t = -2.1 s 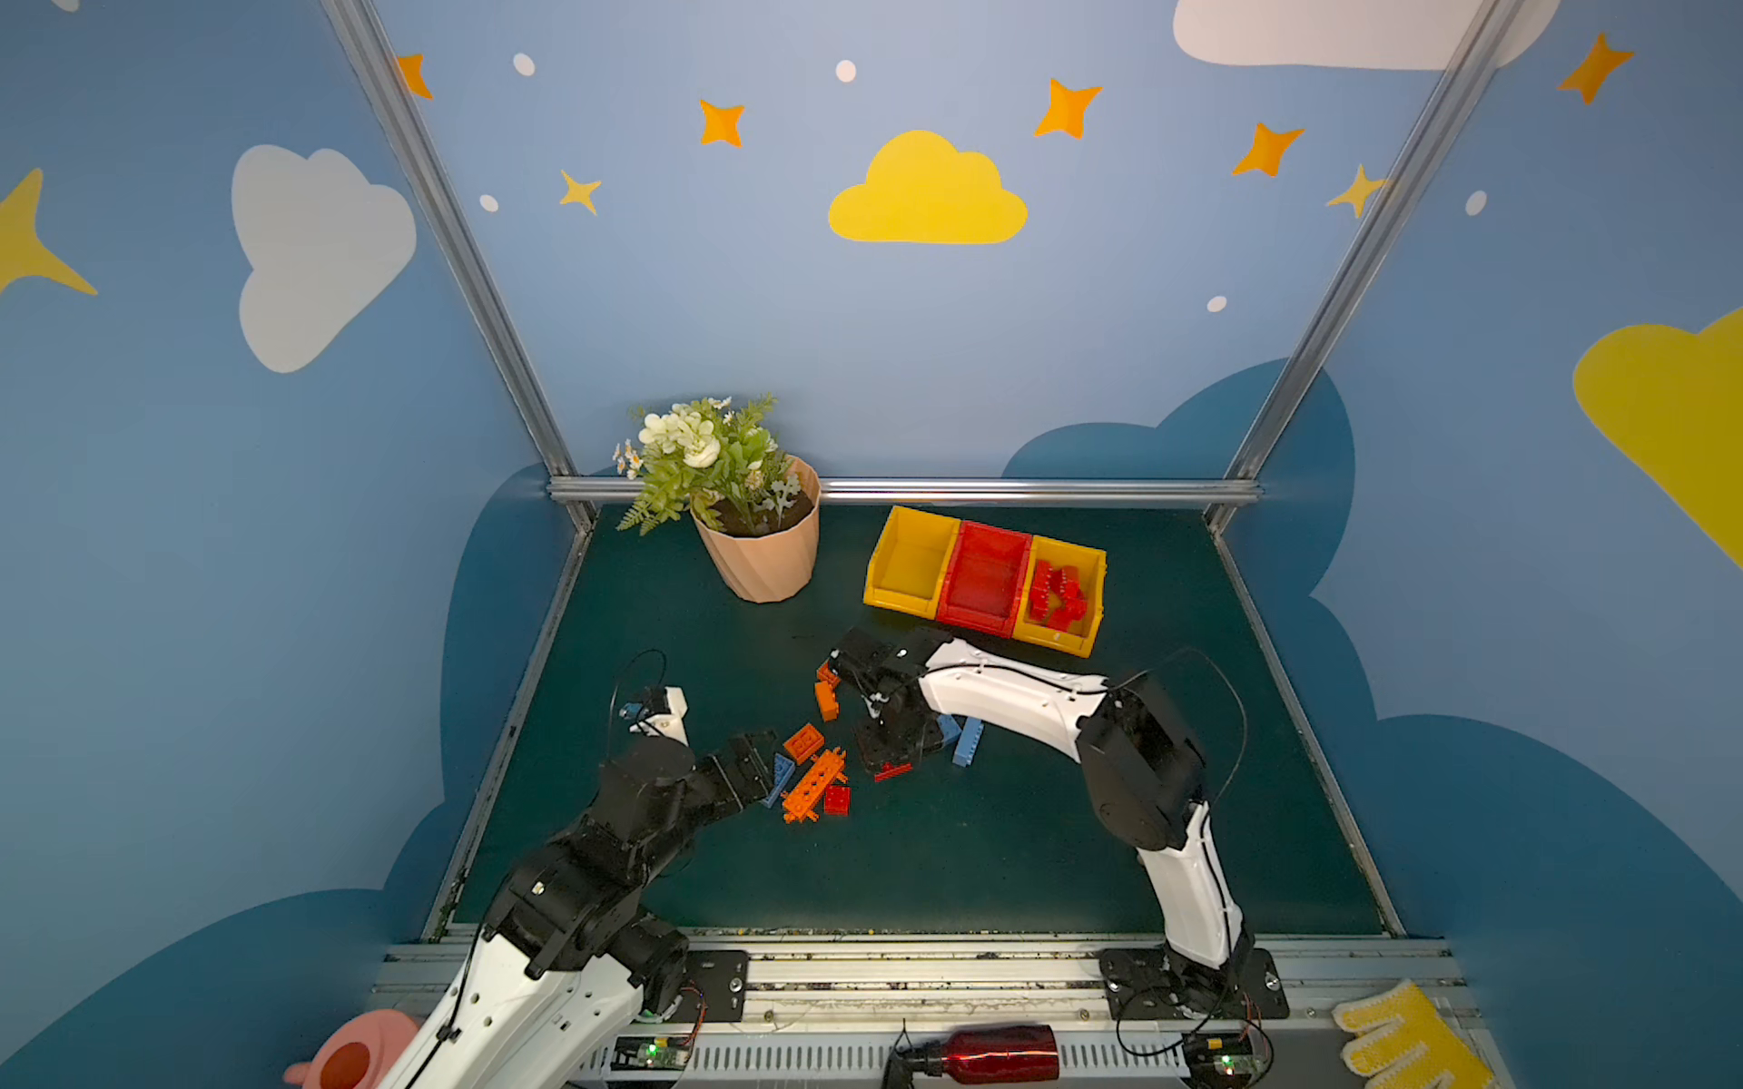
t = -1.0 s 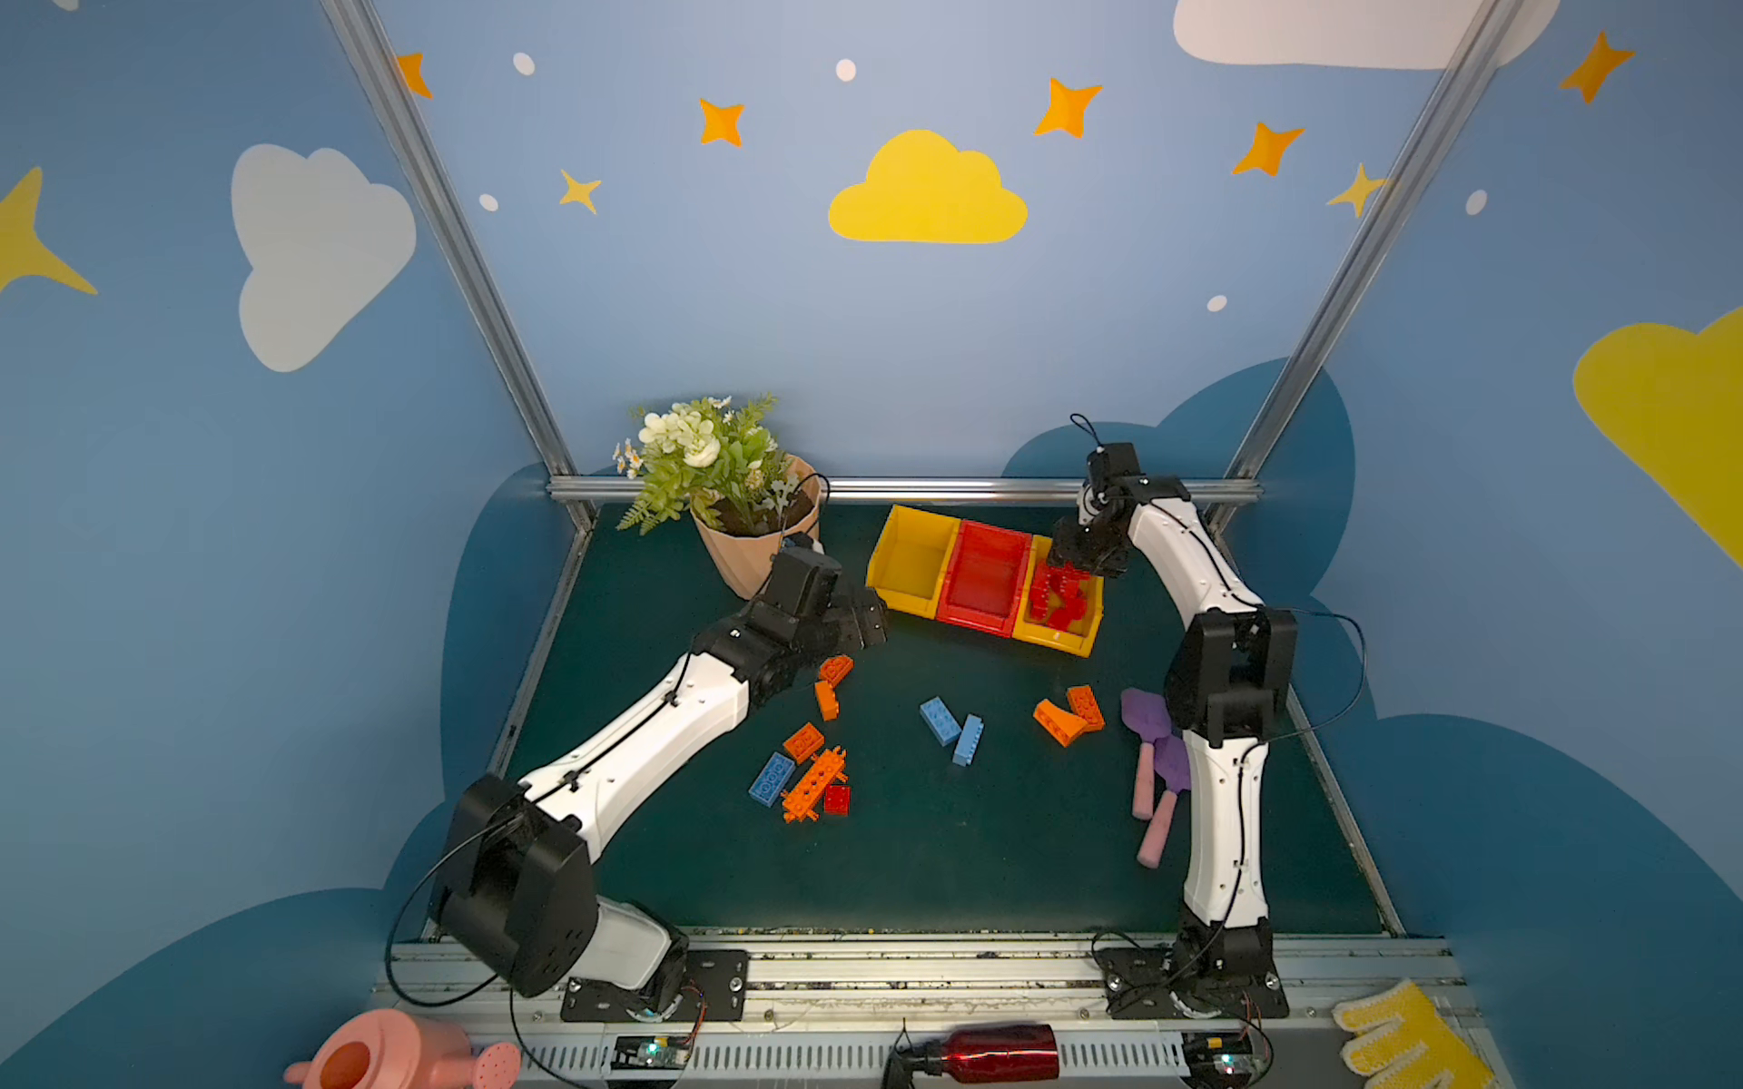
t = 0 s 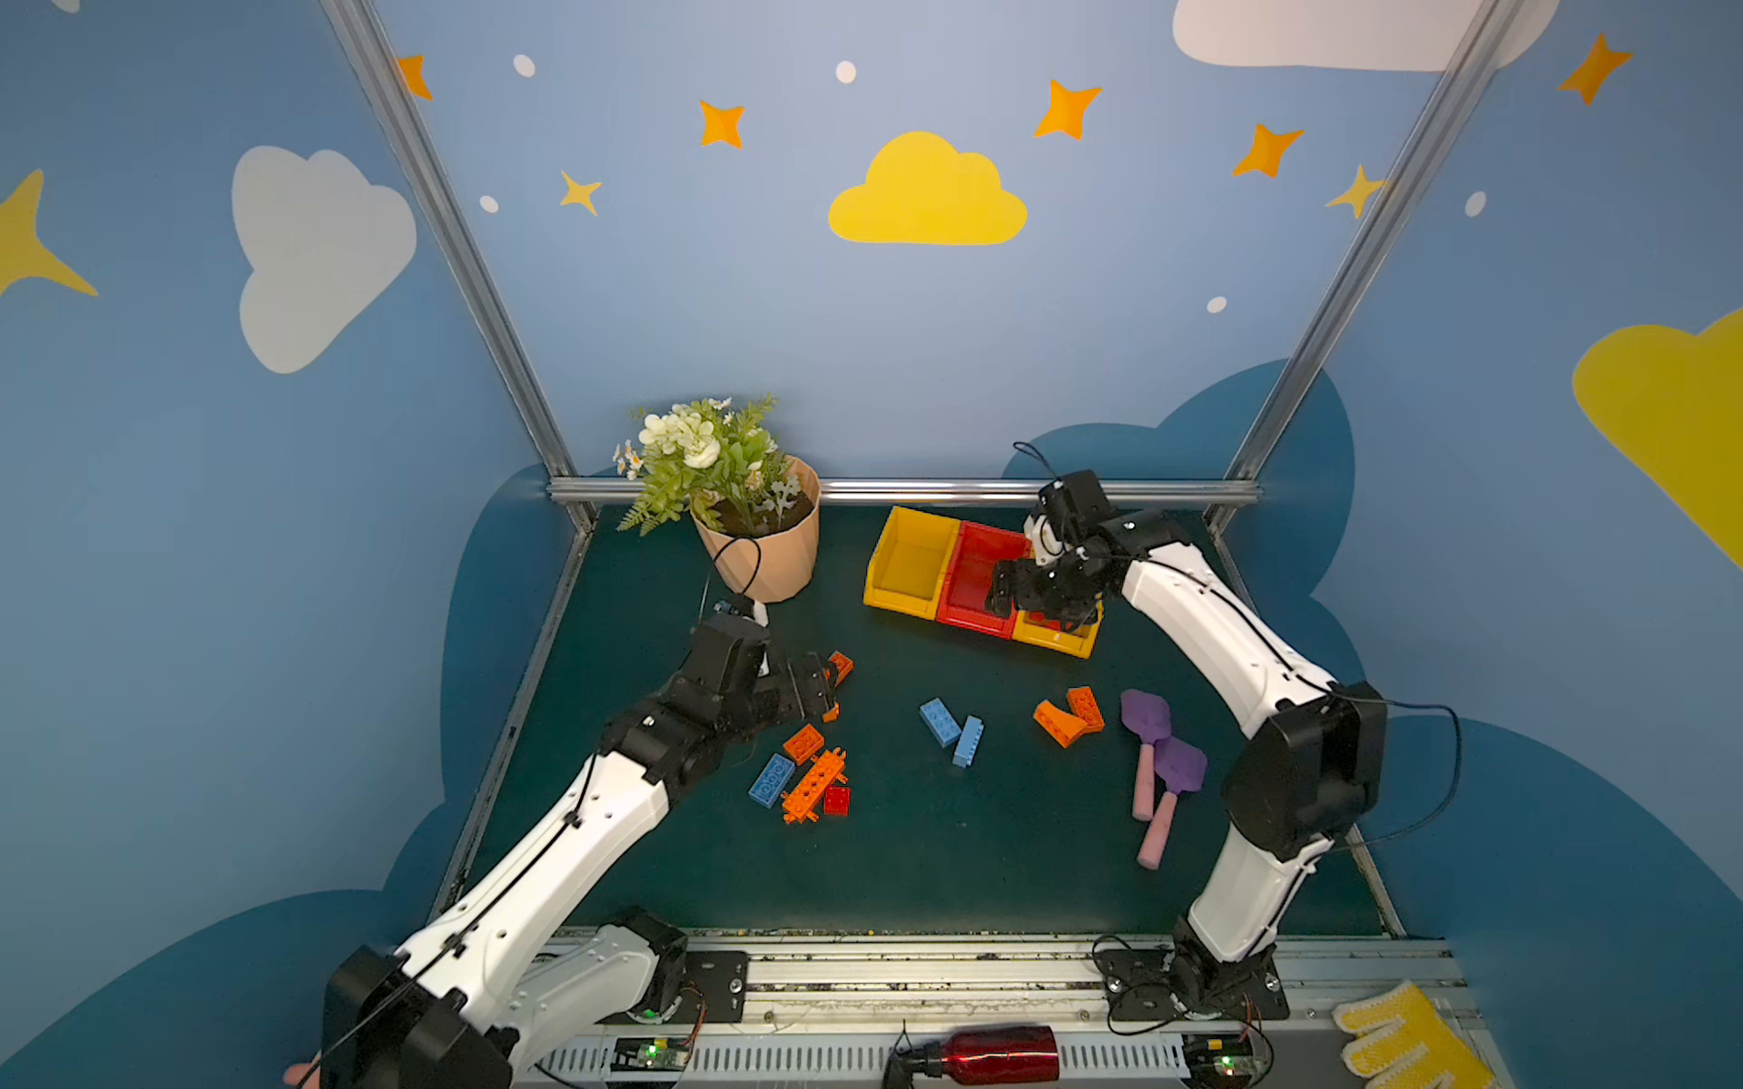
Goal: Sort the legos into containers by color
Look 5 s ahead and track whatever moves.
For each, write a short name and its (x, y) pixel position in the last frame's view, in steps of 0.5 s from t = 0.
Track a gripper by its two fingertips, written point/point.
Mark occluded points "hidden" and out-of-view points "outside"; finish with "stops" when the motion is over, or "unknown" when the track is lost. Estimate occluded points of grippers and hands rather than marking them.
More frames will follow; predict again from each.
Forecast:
orange lego brick: (1057, 721) (1057, 721) (1057, 721) (1057, 722) (1056, 731) (1050, 744) (1038, 678) hidden (983, 574) stops
left gripper: (831, 711)/(823, 667) (809, 754)/(796, 706) (832, 734)/(821, 694) (861, 711)/(850, 670) (866, 710)/(858, 669) (871, 705)/(860, 664) (863, 700)/(853, 659) (846, 672)/(833, 629) (833, 670)/(822, 627) (874, 670)/(868, 628) (909, 689)/(903, 645)
right gripper: (994, 572)/(989, 613) (996, 646)/(996, 688) (1041, 688)/(1065, 716) (1030, 701)/(1068, 714) (1033, 720)/(1070, 723) (1037, 739)/(1064, 739) (1024, 672)/(1051, 678) (983, 573)/(1002, 584) (976, 556)/(1000, 572) (1034, 638)/(1061, 660) (1062, 684)/(1100, 695)

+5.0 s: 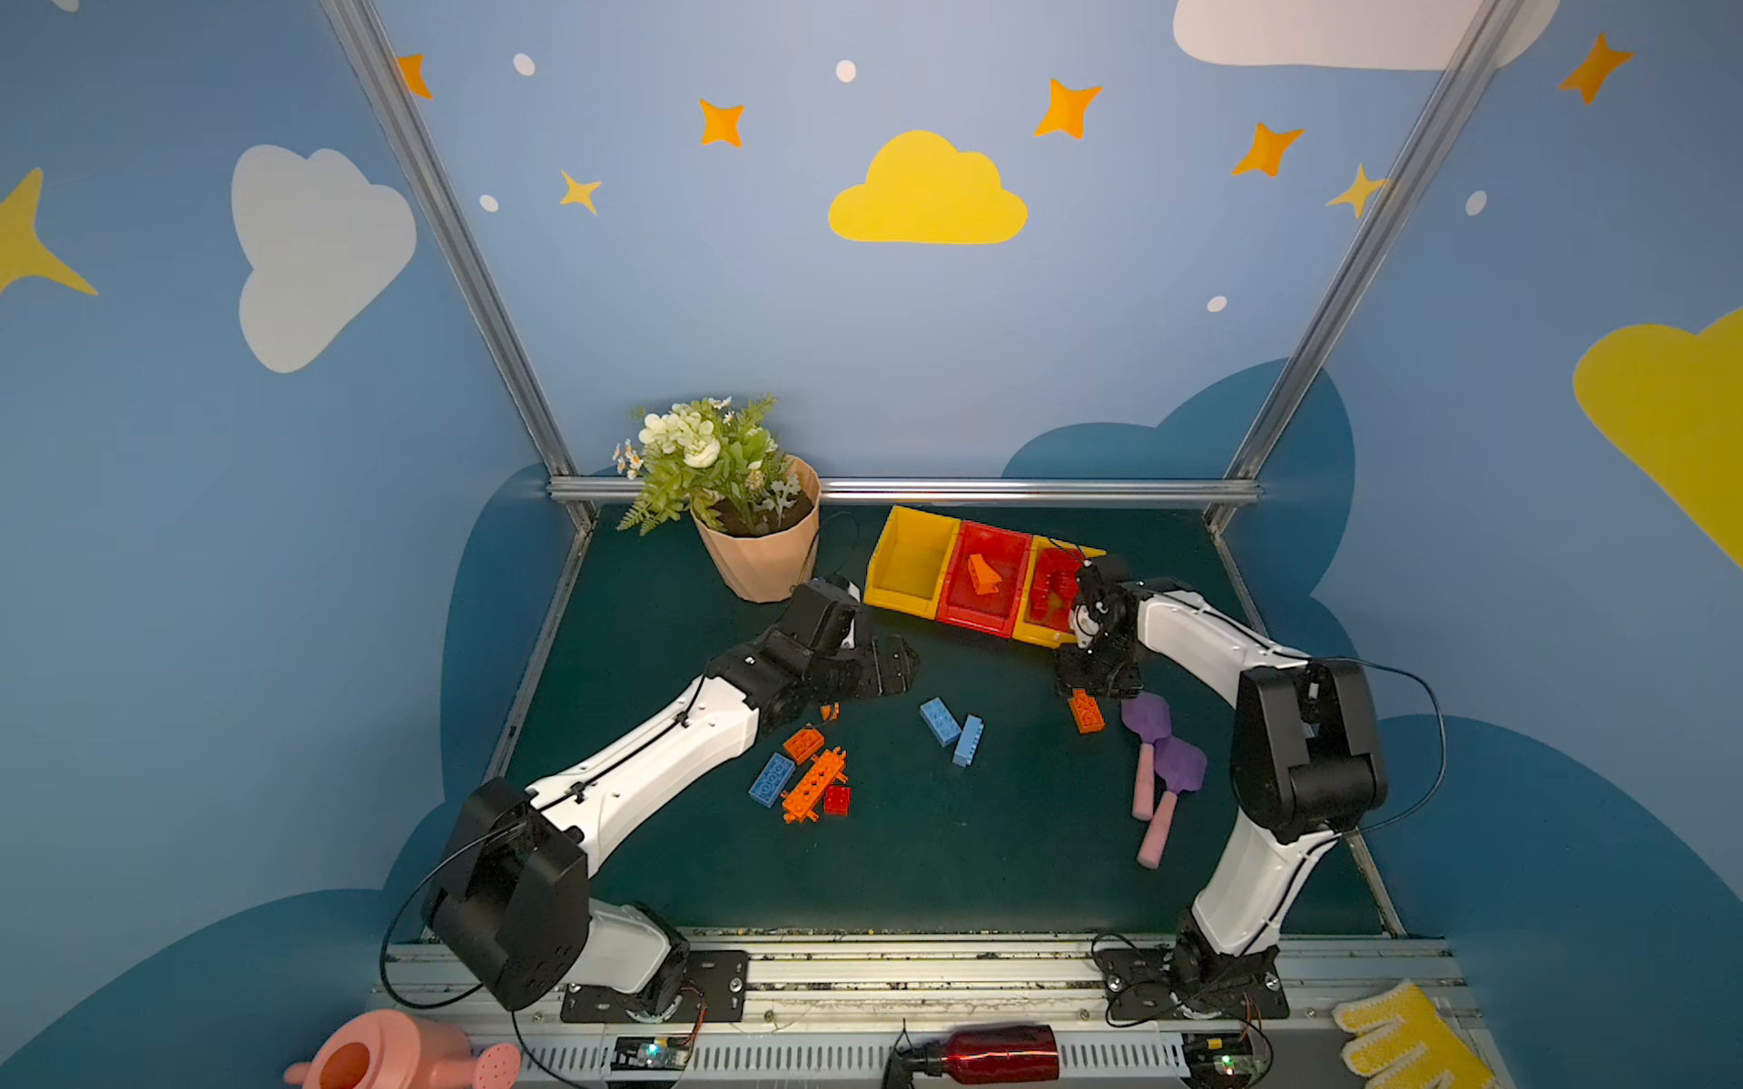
orange lego brick: (1084, 708) (1075, 712) (1040, 622) (992, 603) (971, 595) stops
left gripper: (910, 689)/(904, 645) (897, 691)/(891, 647) (883, 684)/(877, 641) (845, 699)/(836, 655) (824, 705)/(823, 668) (818, 703)/(835, 680) (812, 702)/(847, 692) (814, 705)/(844, 700) (820, 700)/(850, 694) (937, 583)/(953, 564) (977, 568)/(991, 550)
right gripper: (1062, 683)/(1100, 694) (1060, 701)/(1092, 705) (1025, 607)/(1052, 618) (993, 562)/(1014, 581) (994, 561)/(1009, 588) (1025, 596)/(1031, 633) (1057, 632)/(1054, 678) (1073, 645)/(1068, 692) (1100, 664)/(1095, 711) (1117, 683)/(1114, 732) (1133, 697)/(1130, 749)

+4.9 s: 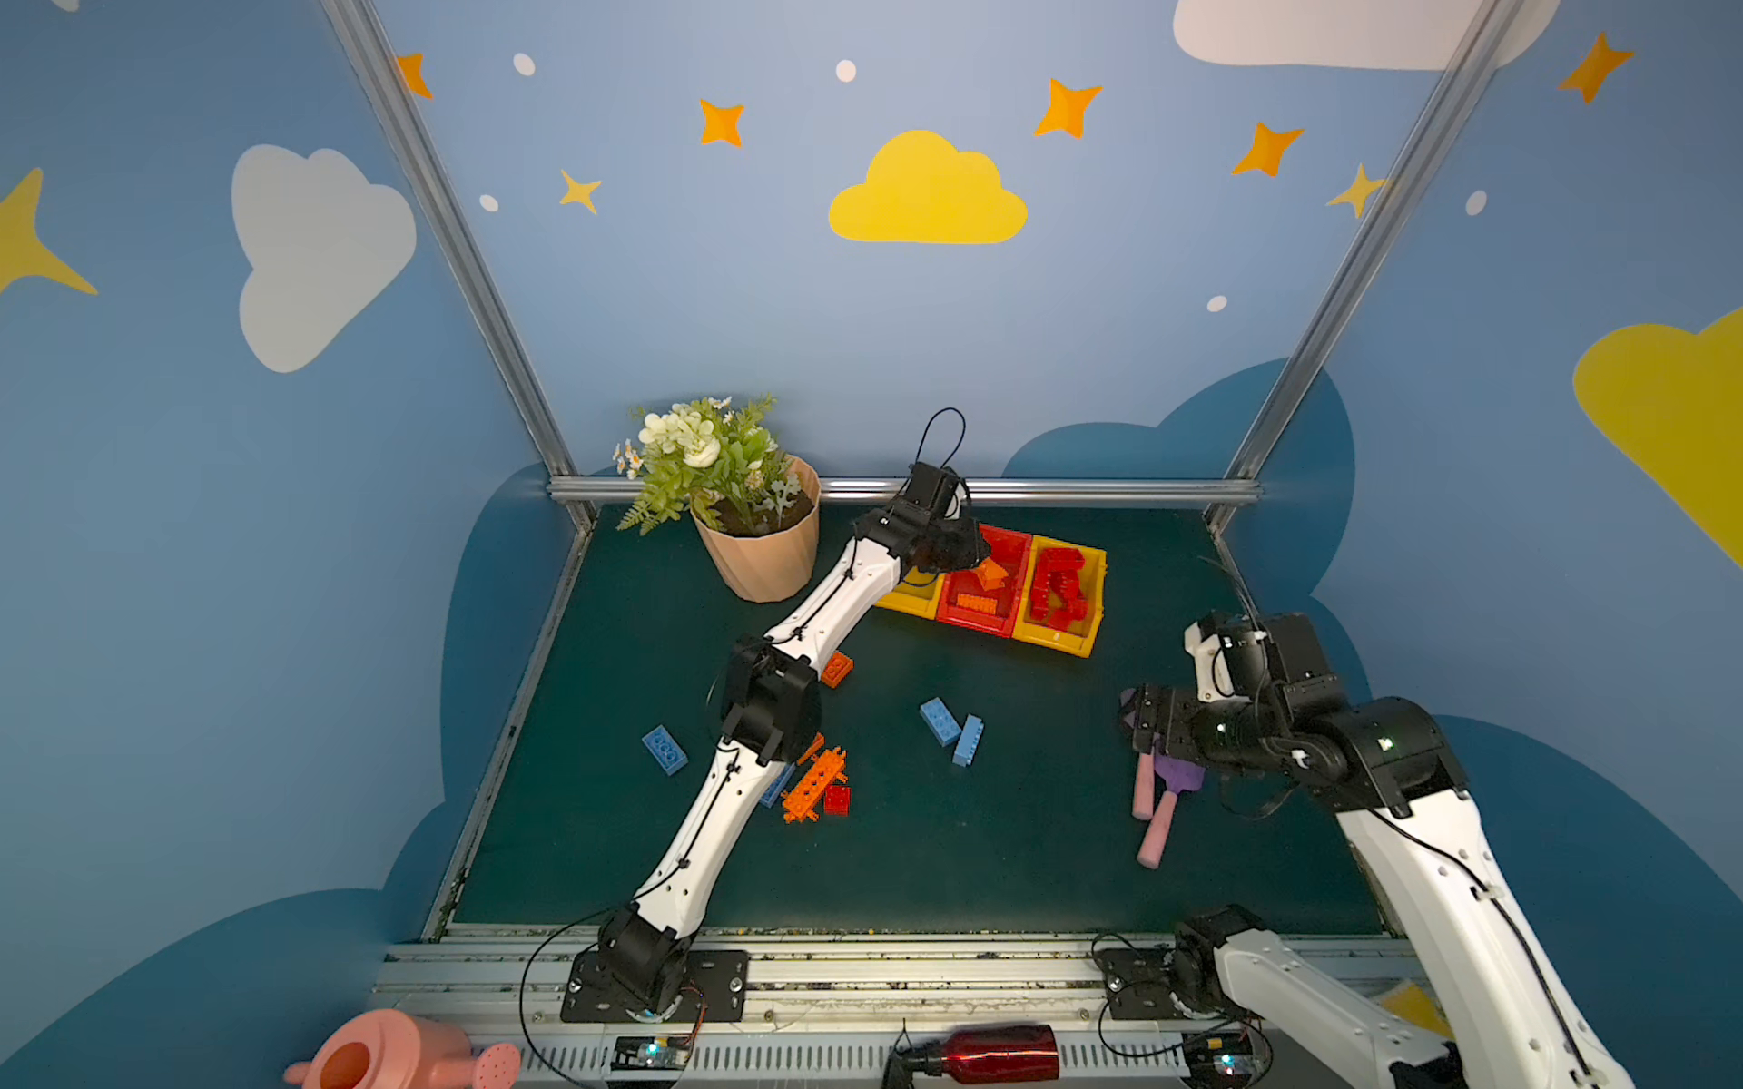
orange lego brick: (833, 667) (833, 667) (833, 667) (833, 667) (832, 670) (831, 672) hidden (962, 563) (987, 561) stops
left gripper: (975, 569)/(989, 553) (983, 563)/(998, 537) (920, 607)/(929, 568) (839, 669)/(861, 644) (819, 682)/(849, 674) (817, 678)/(845, 678) (888, 625)/(908, 612) (957, 566)/(973, 549) (980, 563)/(996, 542) (974, 557)/(990, 525) (912, 634)/(920, 597)
right gripper: (1130, 694)/(1128, 746) (1144, 710)/(1139, 762) (1122, 713)/(1118, 764) (1063, 714)/(1061, 764) (1052, 718)/(1050, 770) (1061, 721)/(1058, 775) (1076, 720)/(1074, 774) (1097, 718)/(1094, 775) (1111, 712)/(1108, 766) (1107, 702)/(1104, 757) (1066, 691)/(1063, 741)

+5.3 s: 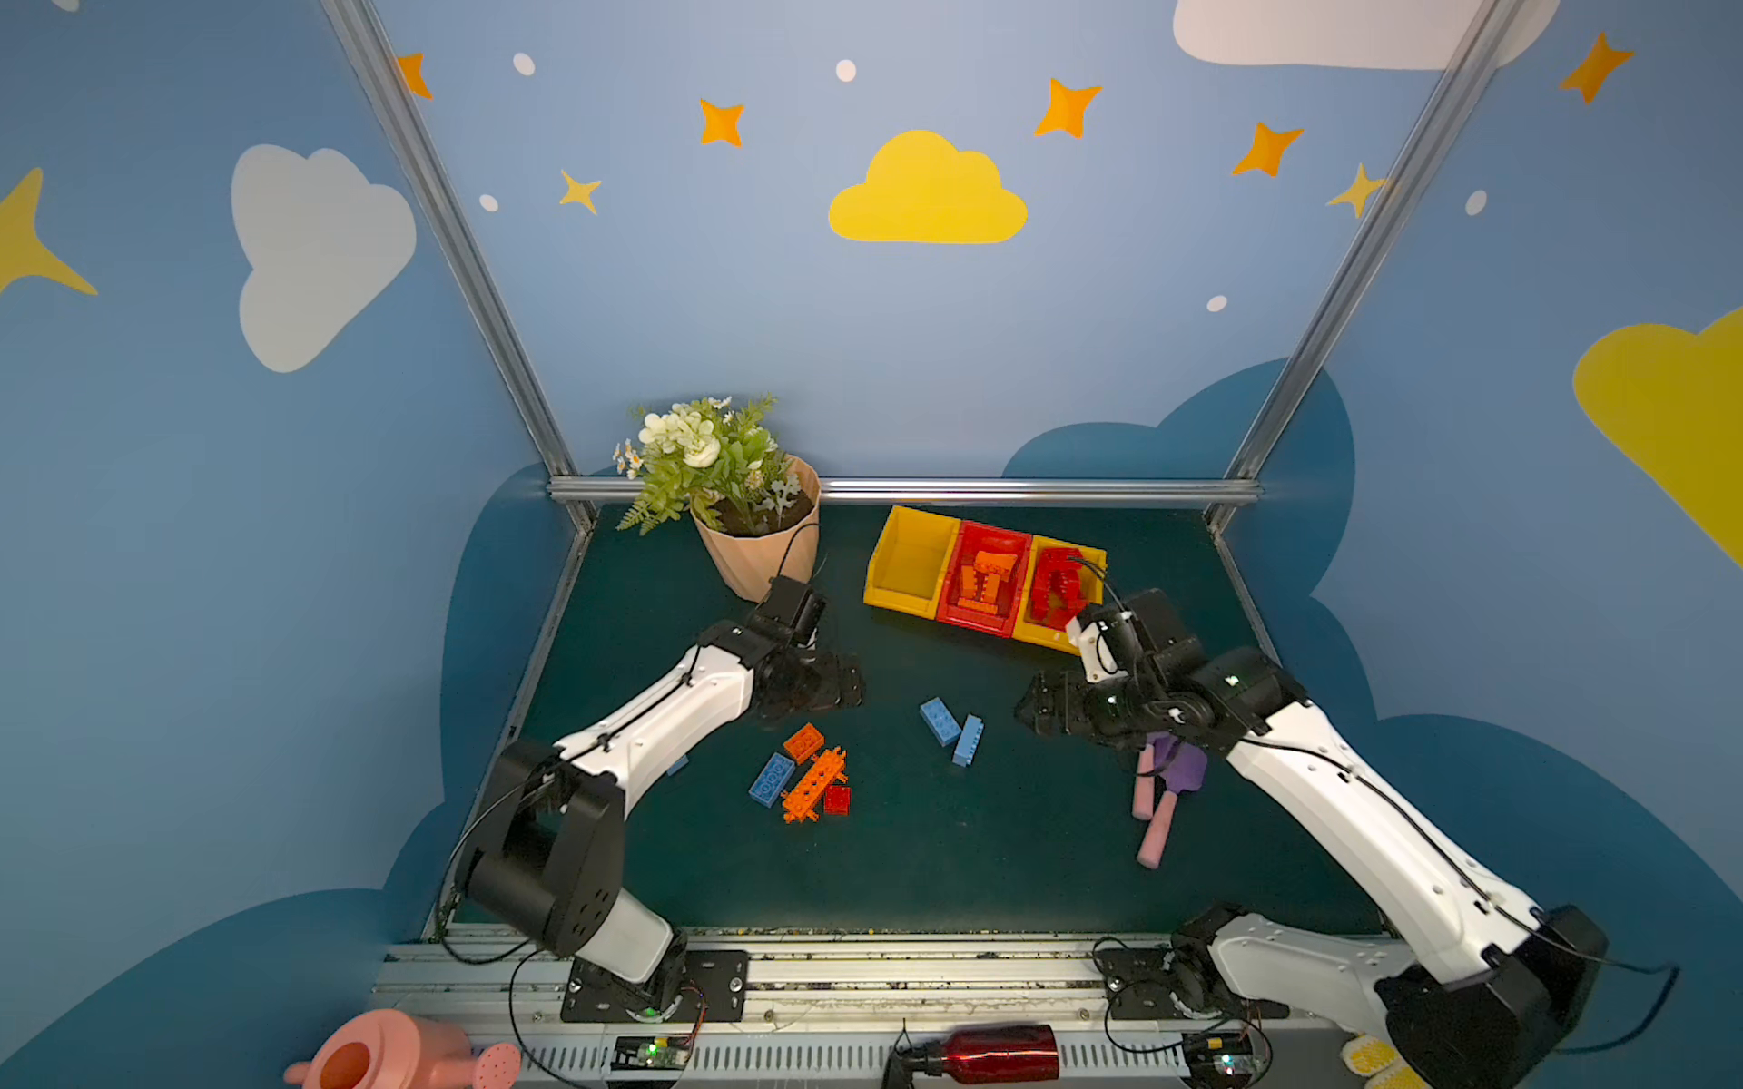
orange lego brick: (803, 741) (803, 741) (803, 742) (806, 747) (818, 751) (823, 748) (829, 744) (868, 690) (956, 583) (980, 561) (980, 564)
left gripper: (858, 705)/(858, 667) (800, 748)/(835, 727) (785, 751)/(830, 739) (790, 752)/(827, 747) (804, 753)/(837, 747) (808, 745)/(841, 741) (813, 738)/(845, 735) (856, 684)/(883, 679) (951, 585)/(967, 568) (974, 560)/(990, 538) (970, 555)/(986, 520)
right gripper: (1029, 683)/(1027, 730) (994, 670)/(992, 718) (993, 669)/(991, 718) (1002, 678)/(999, 727) (1005, 683)/(1003, 732) (1021, 692)/(1018, 742) (1037, 701)/(1034, 753) (1052, 708)/(1050, 763) (1085, 719)/(1082, 776) (1112, 721)/(1109, 778) (1117, 719)/(1114, 773)

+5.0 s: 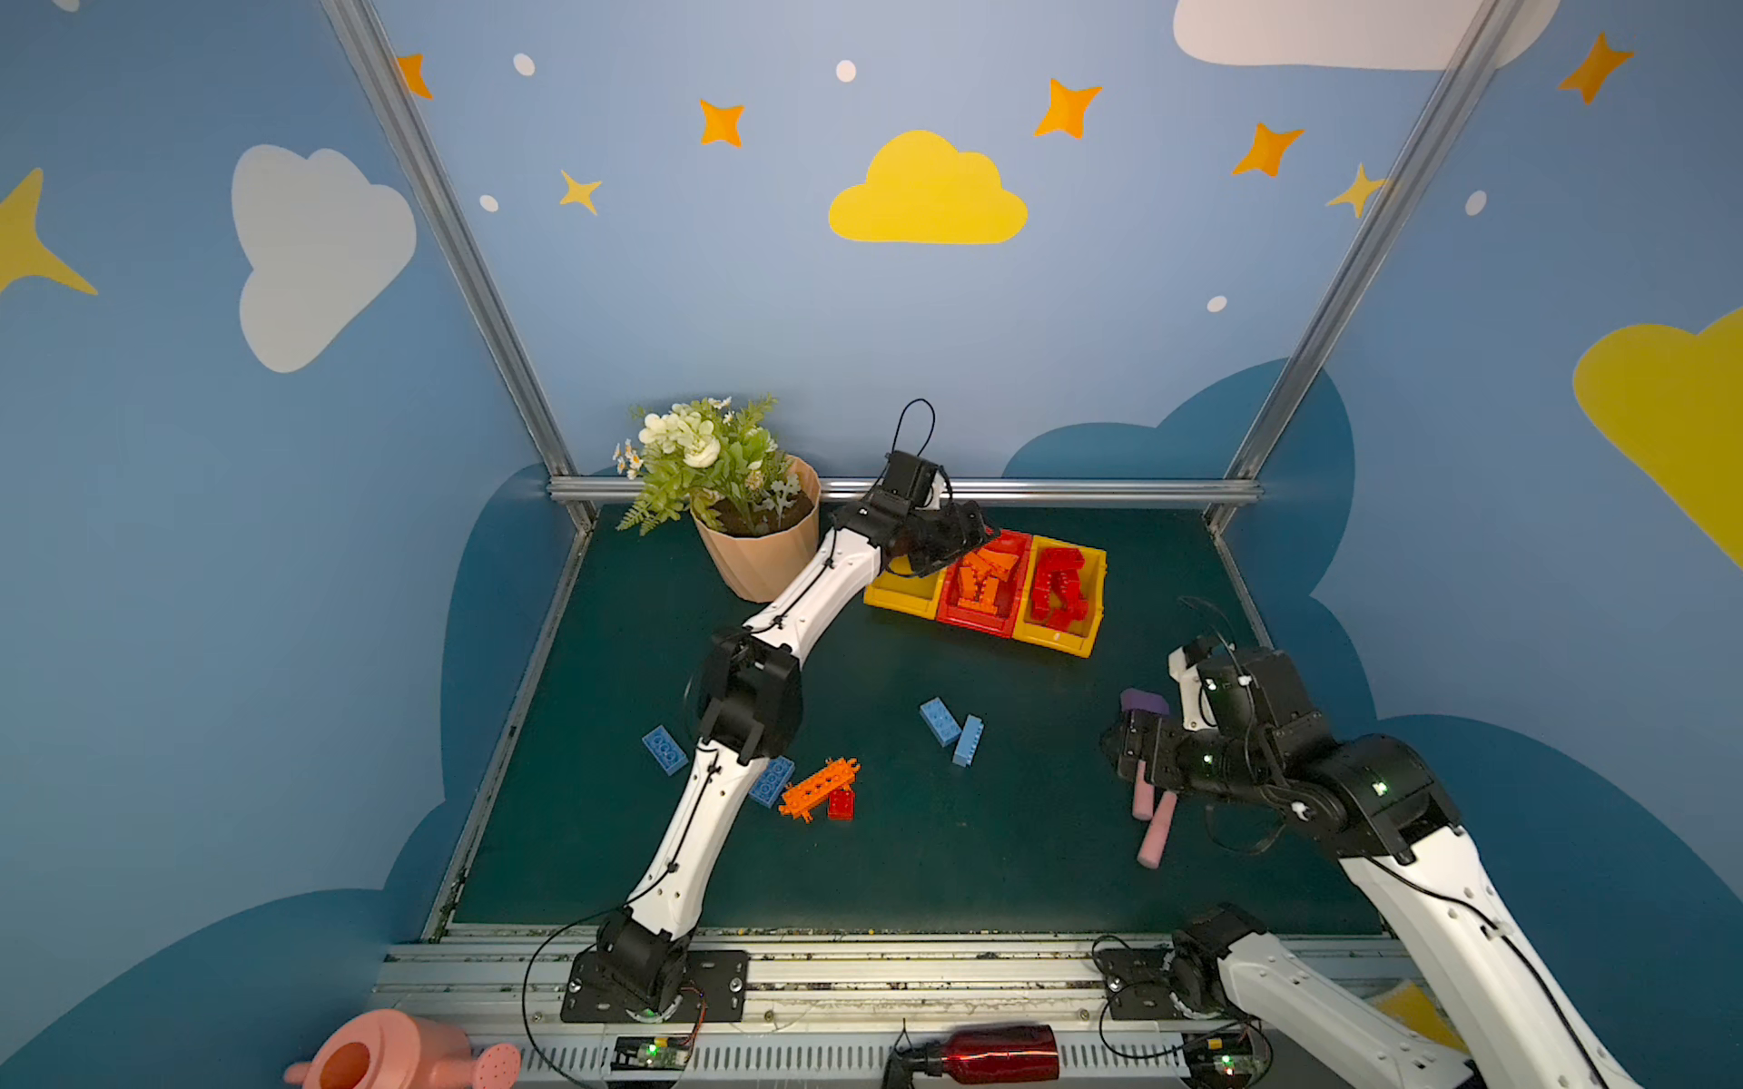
long orange lego chassis: (817, 790) (817, 790) (817, 790) (817, 790) (816, 790) (807, 796) (795, 806) (789, 812) (784, 819) (788, 817) (810, 780)
left gripper: (970, 555)/(986, 520) (872, 707)/(882, 667) (819, 799)/(832, 756) (816, 791)/(851, 767) (821, 781)/(855, 777) (812, 776)/(842, 783) (798, 781)/(831, 787) (791, 791)/(826, 797) (785, 797)/(819, 801) (784, 788)/(816, 790) (800, 745)/(830, 745)
right gripper: (1117, 719)/(1114, 773) (1043, 686)/(1040, 737) (1001, 662)/(998, 711) (1010, 668)/(1008, 717) (1034, 684)/(1031, 734) (1047, 689)/(1044, 742) (1062, 697)/(1059, 751) (1058, 697)/(1055, 751) (1055, 696)/(1053, 750) (1055, 693)/(1052, 746) (1058, 684)/(1055, 736)

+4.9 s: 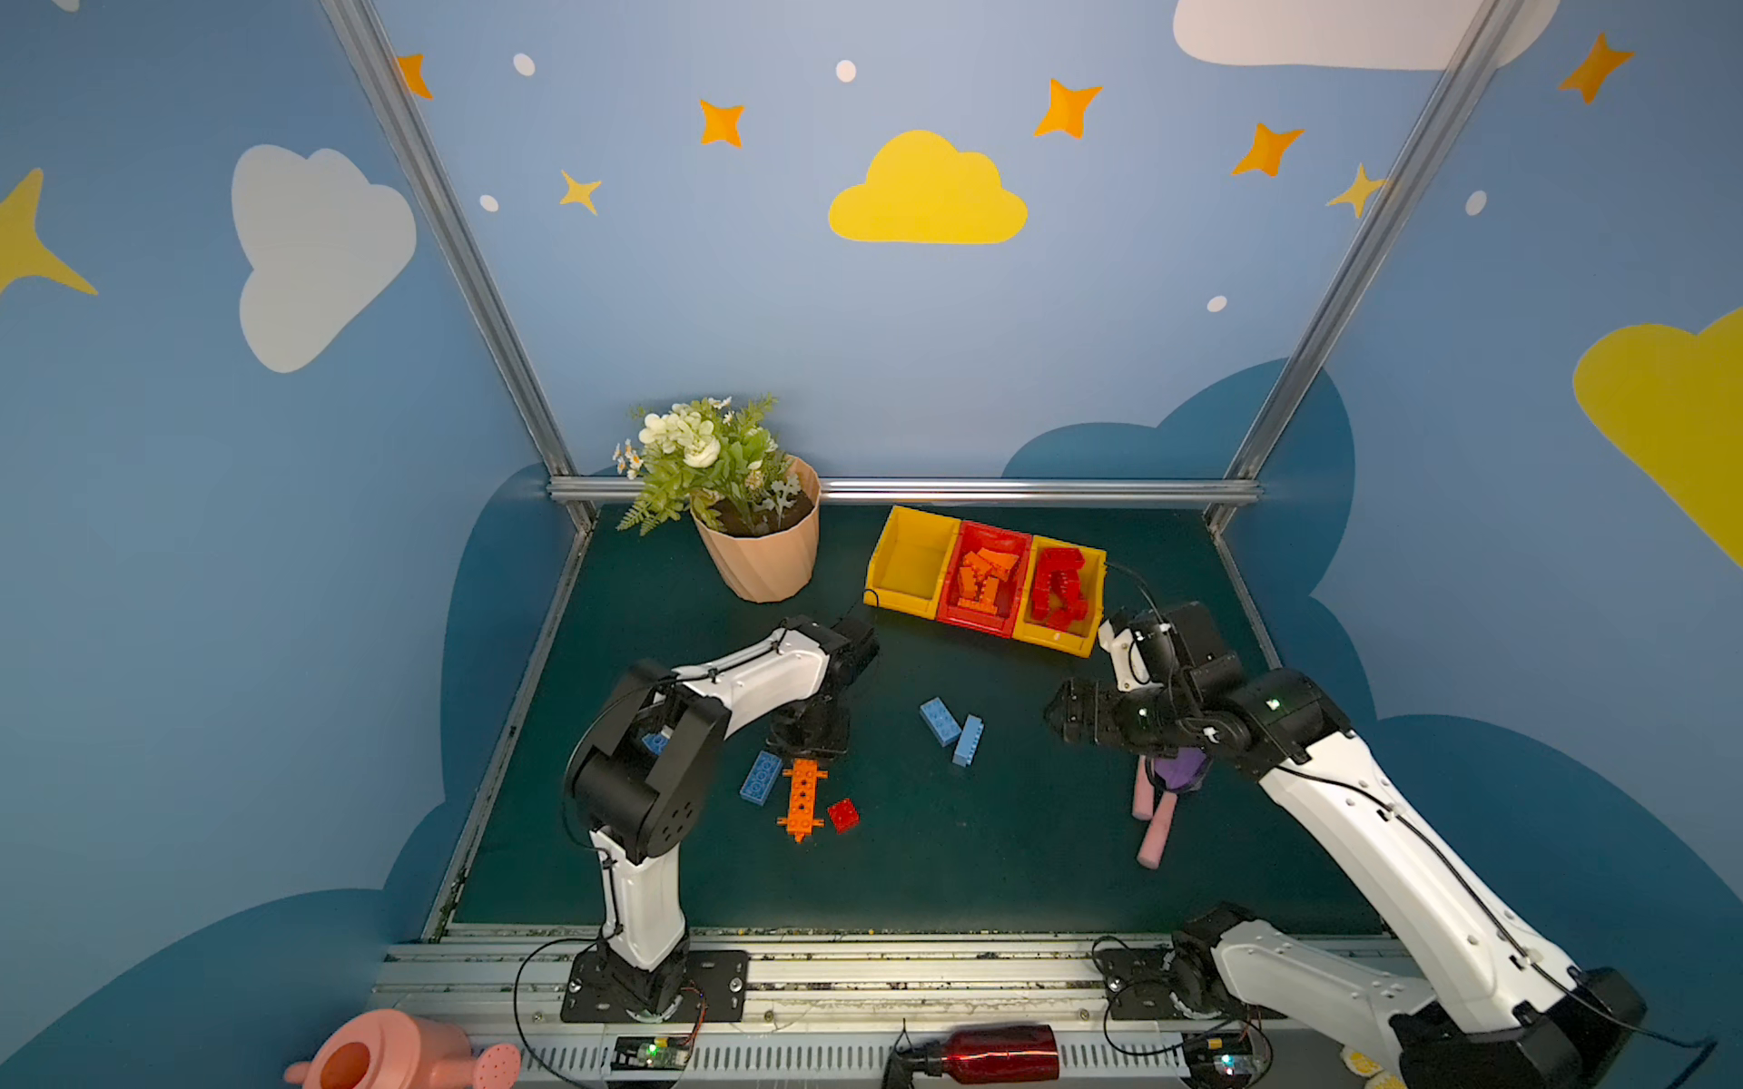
long orange lego chassis: (803, 795) (836, 721) (845, 712) (854, 703) (860, 701) (898, 664) (960, 601) (978, 585) stops
left gripper: (793, 760)/(823, 760) (828, 689)/(858, 689) (835, 688)/(866, 688) (842, 687)/(874, 687) (844, 693)/(879, 693) (882, 661)/(914, 658) (946, 600)/(972, 593) (978, 580)/(999, 559) (949, 607)/(960, 568) (814, 705)/(806, 653) (744, 798)/(730, 754)
right gripper: (1057, 686)/(1054, 738) (1062, 678)/(1059, 730) (1066, 675)/(1063, 725) (1069, 671)/(1066, 721) (1075, 671)/(1073, 720) (1089, 674)/(1086, 723) (1105, 677)/(1102, 726) (1119, 680)/(1116, 729) (1089, 695)/(1087, 743) (967, 730)/(967, 773) (850, 760)/(861, 800)

